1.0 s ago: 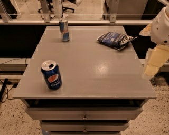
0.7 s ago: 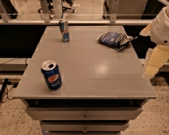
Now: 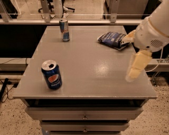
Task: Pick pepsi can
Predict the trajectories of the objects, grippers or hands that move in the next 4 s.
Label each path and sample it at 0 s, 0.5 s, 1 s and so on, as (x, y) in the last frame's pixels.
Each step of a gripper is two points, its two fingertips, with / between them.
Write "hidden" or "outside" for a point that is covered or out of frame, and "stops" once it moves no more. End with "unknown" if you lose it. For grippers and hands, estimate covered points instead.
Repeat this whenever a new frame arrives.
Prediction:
blue Pepsi can: (52, 75) (52, 75) (52, 75) (52, 75) (52, 75) (52, 75) (52, 75) (50, 73) (54, 66)
robot gripper: (129, 80)/(123, 40) (107, 85)/(105, 47) (84, 89)/(86, 54) (74, 89)/(78, 56) (63, 89)/(70, 57) (55, 92)/(64, 61) (46, 93)/(55, 64) (42, 82)/(48, 66) (46, 71)/(50, 61)

